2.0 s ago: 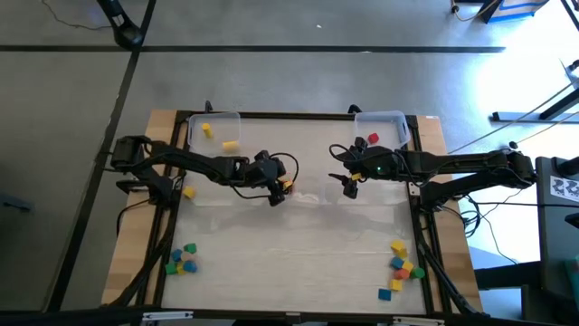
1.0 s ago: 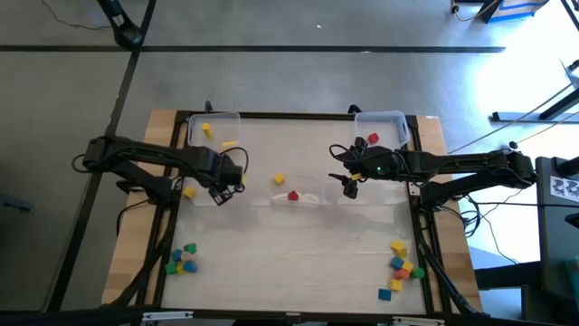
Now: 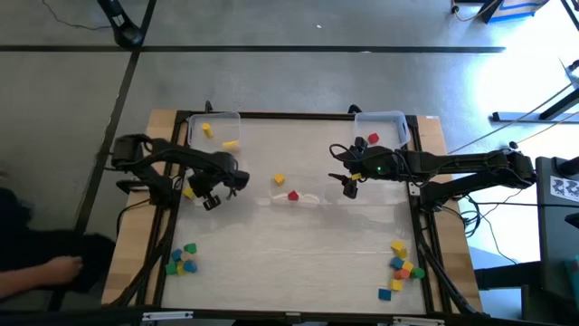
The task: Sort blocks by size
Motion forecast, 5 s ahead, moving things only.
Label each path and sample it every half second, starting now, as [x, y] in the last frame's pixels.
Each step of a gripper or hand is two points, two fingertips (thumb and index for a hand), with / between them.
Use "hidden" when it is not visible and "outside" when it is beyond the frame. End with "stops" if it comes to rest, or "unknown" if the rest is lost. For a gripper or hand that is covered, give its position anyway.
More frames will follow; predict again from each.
yellow cube: [188, 192] hidden hidden hidden hidden hidden hidden hidden hidden [265, 184] [282, 177]
hand on the left: [81, 259]/[81, 266] [99, 215]/[99, 223] [118, 172]/[116, 180] [143, 129]/[138, 139] [176, 115]/[172, 122] [215, 101]/[211, 108] [272, 85]/[267, 91] [343, 78]/[338, 84] [387, 85]/[381, 91] [399, 69]/[394, 75] [385, 36]/[379, 41]
hand on the right: outside outside outside outside outside [248, 23]/[255, 24] outside outside outside outside [477, 46]/[480, 53]
robot's left gripper: [192, 188]/[192, 189] [187, 190]/[187, 190] [188, 192]/[188, 192] [219, 196]/[219, 197] [226, 189]/[227, 189] [217, 190]/[226, 197] [221, 194]/[231, 201] [229, 198]/[234, 202] [244, 195]/[248, 201] [268, 180]/[272, 186] [285, 174]/[288, 180]

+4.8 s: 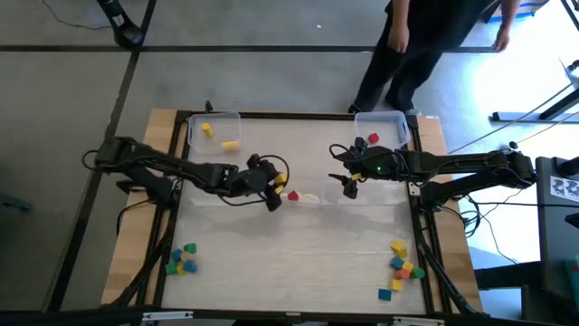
yellow cube: [280, 179] [285, 175] [287, 189] stops
hand on the left: [405, 47]/[401, 53] [354, 20]/[347, 24] outside outside outside outside outside outside outside outside outside
hand on the right: [495, 46]/[498, 52] [450, 46]/[451, 54] [459, 17]/[456, 34] outside outside outside outside outside outside outside outside
robot's left gripper: [283, 175]/[286, 181] [285, 172]/[289, 178] [283, 170]/[289, 182] [271, 173]/[274, 188] [248, 203]/[248, 218] [209, 235]/[213, 247] [191, 249]/[197, 260] [183, 240]/[193, 246] [171, 232]/[183, 239] [173, 242]/[178, 255] [171, 249]/[175, 261]

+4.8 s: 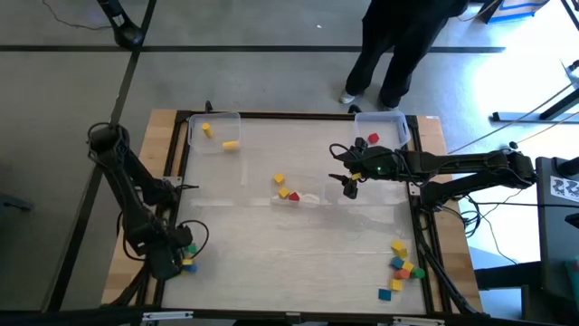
blue cube: hidden hidden hidden hidden hidden [220, 199] [256, 181] [272, 178] [282, 176] hidden [278, 187]
robot's left gripper: [171, 249]/[174, 262] [174, 249]/[178, 262] [176, 245]/[181, 257] [177, 248]/[179, 254] [178, 238]/[181, 243] [220, 192]/[225, 197] [261, 177]/[264, 183] [282, 172]/[286, 178] [282, 171]/[287, 179] [277, 175]/[282, 187] [277, 179]/[280, 193]

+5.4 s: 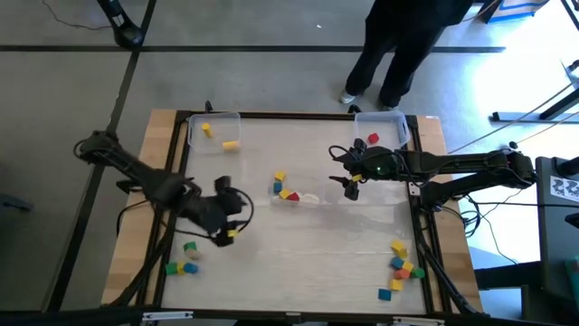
green cube: [171, 268] [171, 268] hidden hidden hidden hidden hidden hidden hidden hidden [258, 188]
hand on the left: outside outside outside [391, 89]/[385, 95] [416, 98]/[410, 104] [459, 113]/[452, 119] [493, 126]/[485, 130] outside outside outside outside
robot's left gripper: [247, 205]/[248, 220] [200, 233]/[205, 245] [174, 251]/[180, 263] [170, 259]/[174, 272] [170, 261]/[171, 274] [172, 263]/[174, 276] [172, 265]/[173, 272] [170, 264]/[171, 271] [180, 249]/[182, 256] [220, 209]/[224, 216] [253, 184]/[256, 191]

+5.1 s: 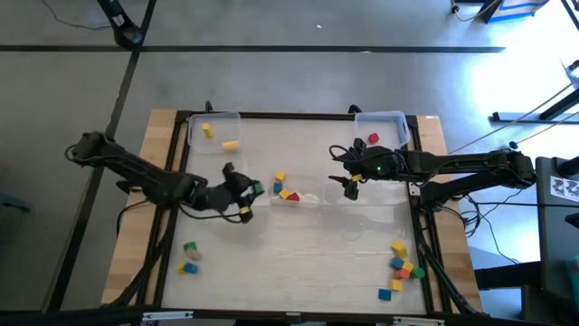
green cube: [258, 188] [274, 179] [286, 177] [296, 182] stops
robot's left gripper: [261, 183]/[264, 190] [281, 171]/[284, 178] [284, 171]/[288, 179] [282, 175]/[285, 187] [280, 183]/[283, 196] [280, 185]/[283, 197] [280, 185]/[283, 197] [280, 185]/[283, 197] [279, 188]/[282, 200] [268, 192]/[270, 205] [263, 193]/[265, 207]
robot's right gripper: [329, 176]/[333, 160] [329, 176]/[333, 160] [329, 178]/[333, 162] [349, 206]/[352, 192] [375, 245]/[383, 234] [389, 266]/[403, 257] [388, 267]/[402, 259] [390, 268]/[397, 263] [367, 267]/[372, 261] [322, 224]/[325, 216] [307, 190]/[312, 183]

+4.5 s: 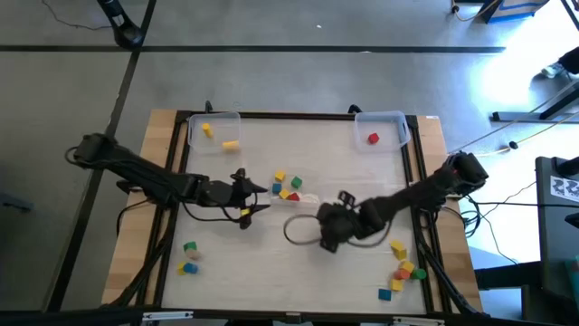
robot's right gripper: [322, 224]/[325, 216] [307, 190]/[312, 183] [306, 196]/[314, 183] [351, 235]/[360, 218] [381, 263]/[393, 249] [389, 261]/[404, 253] [387, 262]/[404, 257] [391, 265]/[409, 262] [392, 272]/[409, 268] [391, 272]/[408, 268] [388, 264]/[404, 259]

